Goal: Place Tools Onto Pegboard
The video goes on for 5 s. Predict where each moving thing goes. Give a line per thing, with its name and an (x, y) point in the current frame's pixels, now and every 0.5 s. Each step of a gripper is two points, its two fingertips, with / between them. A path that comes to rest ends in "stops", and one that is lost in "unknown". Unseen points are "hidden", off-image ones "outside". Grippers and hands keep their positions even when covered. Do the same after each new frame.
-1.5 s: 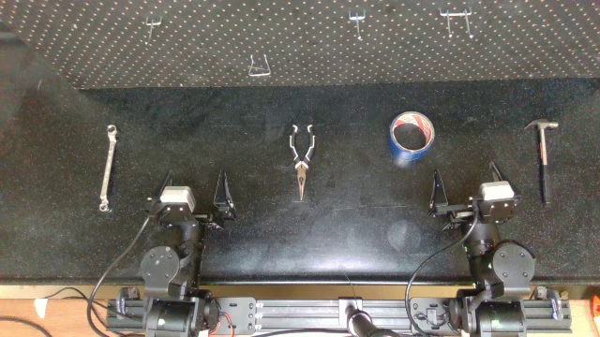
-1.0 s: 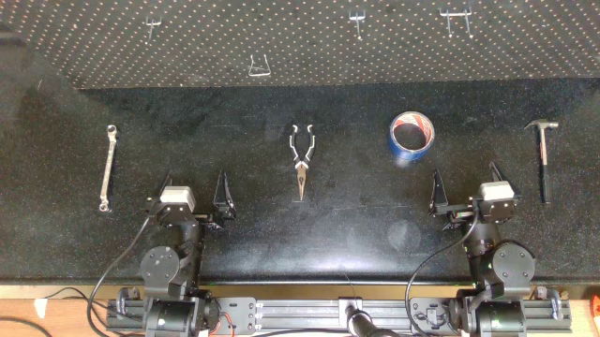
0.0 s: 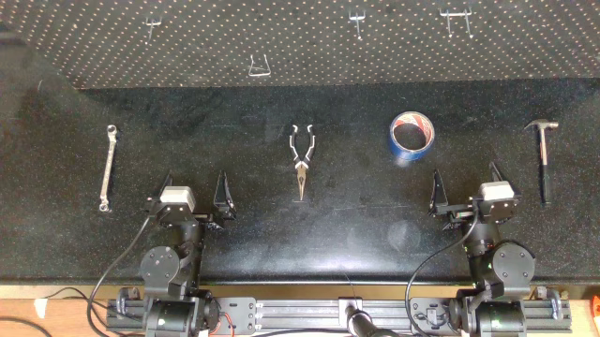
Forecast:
silver wrench: (108, 168) (108, 168) (108, 168) (108, 168) (108, 168) (108, 168) (108, 168) (112, 169) (94, 145) (135, 110) (150, 83)
robot's left gripper: (175, 172)/(223, 171) (175, 172)/(223, 171) (175, 172)/(223, 171) (175, 172)/(223, 171) (138, 172)/(191, 169) (82, 207)/(132, 200) (91, 183)/(132, 182) (109, 183)/(124, 181) (111, 179)/(113, 178) (148, 119)/(151, 119) (154, 104)/(157, 104)

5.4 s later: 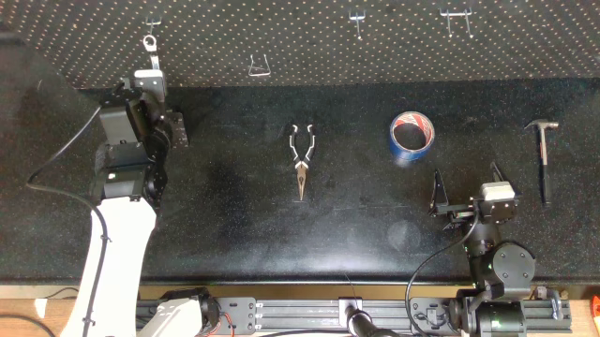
silver wrench: (159, 84) (161, 80) (164, 68) (169, 52) stops
black and white pliers: (302, 159) (302, 159) (302, 159) (302, 159) (302, 159) (302, 159) (302, 159) (302, 159) (302, 158) (290, 143) (266, 117)
robot's left gripper: (165, 107)/(167, 107) (164, 103)/(166, 102) (145, 116)/(193, 111) (249, 174)/(294, 171) (282, 138)/(324, 135) (287, 142)/(328, 140) (284, 144)/(325, 142) (291, 144)/(316, 141) (292, 144)/(314, 141) (292, 144)/(314, 141) (244, 97)/(274, 93)

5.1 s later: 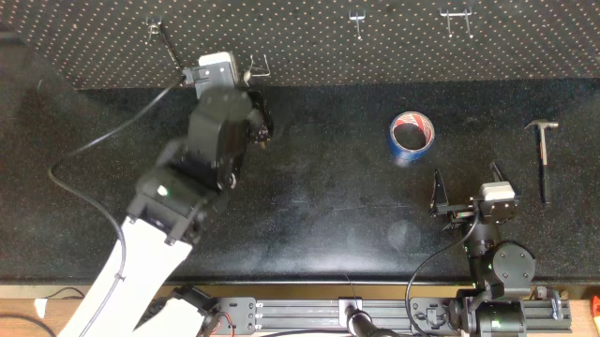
black and white pliers: (253, 105) (249, 64) hidden hidden (256, 66) stops
robot's left gripper: (231, 92)/(260, 87) (217, 31)/(244, 22) (239, 46)/(265, 40) (245, 57)/(270, 52) (230, 78)/(277, 75) (167, 158)/(211, 150) (169, 174)/(214, 167) stops
robot's right gripper: (438, 166)/(489, 161) (438, 166)/(488, 161) (438, 166)/(488, 161) (438, 166)/(488, 161) (438, 166)/(489, 161) (438, 166)/(489, 161) (438, 166)/(489, 161) (438, 166)/(489, 161) (438, 166)/(489, 161) (428, 140)/(474, 141) (378, 135)/(423, 134)

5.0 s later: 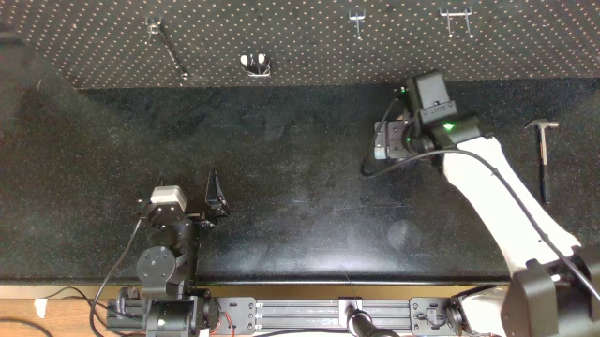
blue tape roll: (412, 136) (413, 141) (388, 57) (352, 38) (355, 38) stops
robot's right gripper: (378, 135)/(423, 134) (394, 141)/(396, 141) (359, 62)/(361, 61) (327, 47)/(329, 46) (334, 44)/(335, 43) (336, 43)/(337, 42) (330, 47)/(341, 44) (335, 96)/(383, 74) (476, 169)/(529, 180) (524, 183)/(573, 187) (523, 181)/(569, 178)

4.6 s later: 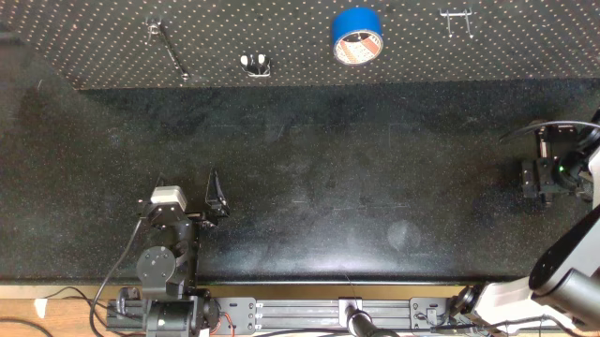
claw hammer: (544, 158) (541, 156) (538, 154) (530, 132) (500, 52) (462, 52) (458, 50) (453, 38) stops
robot's right gripper: (523, 183)/(571, 183) (522, 178)/(568, 176) (537, 169)/(540, 169) (555, 138)/(557, 138) (493, 63)/(495, 63) (461, 73)/(463, 73) (451, 66)/(462, 64) (429, 105)/(476, 99) (432, 142)/(479, 137) (431, 167)/(479, 162) (433, 167)/(482, 161)

